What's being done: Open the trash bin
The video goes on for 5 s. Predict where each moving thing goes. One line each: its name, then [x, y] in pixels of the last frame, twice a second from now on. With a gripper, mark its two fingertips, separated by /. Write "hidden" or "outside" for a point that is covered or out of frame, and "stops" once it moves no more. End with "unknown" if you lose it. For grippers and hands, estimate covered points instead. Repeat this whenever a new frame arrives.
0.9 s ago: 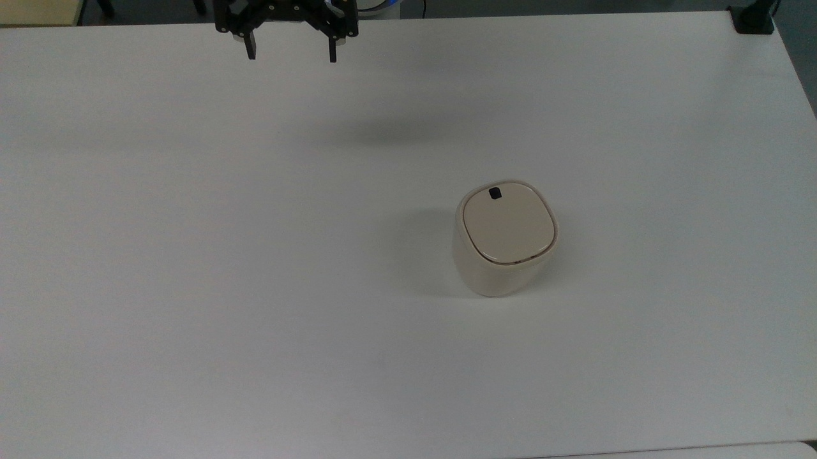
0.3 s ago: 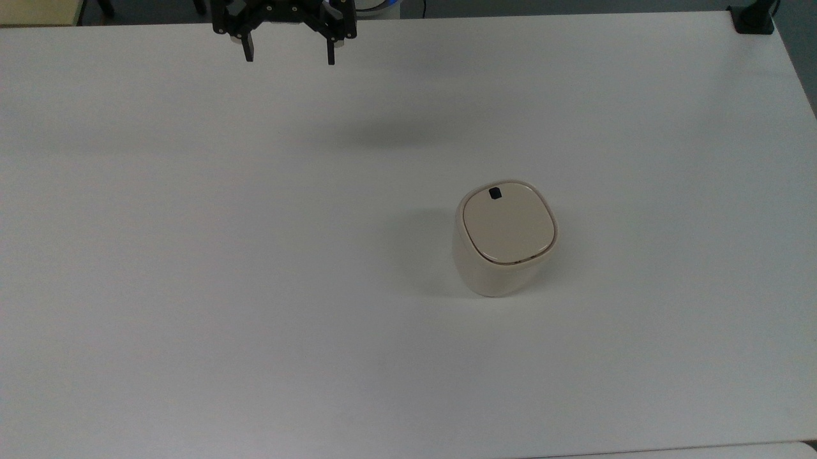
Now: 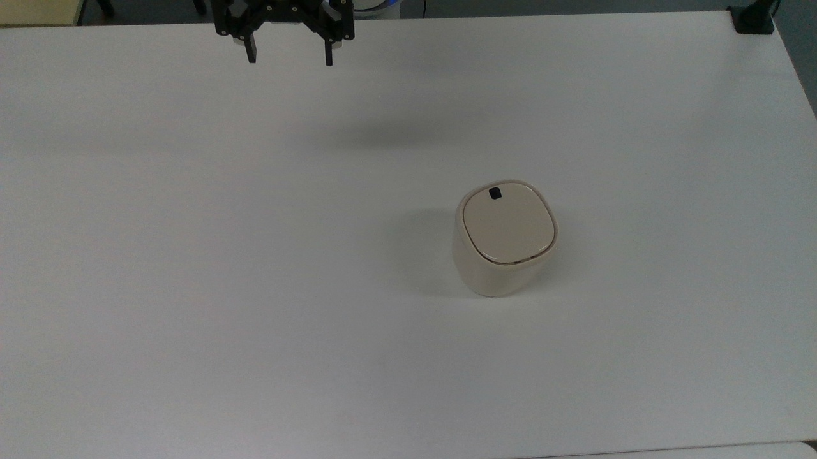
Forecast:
beige trash bin lid: [509, 223] [509, 223] [509, 223] [509, 223] [509, 223] [509, 223] [509, 223] [510, 224] [522, 226] [530, 233] [531, 233]
gripper: [256, 59]/[326, 62] [284, 67]/[301, 67] [294, 68]/[295, 68] [295, 84]/[296, 84] [359, 138]/[359, 138] [480, 185]/[481, 185] [491, 197]/[492, 197] [496, 204]/[496, 204] [481, 198]/[481, 198] [369, 129]/[370, 129] [303, 73]/[321, 73]

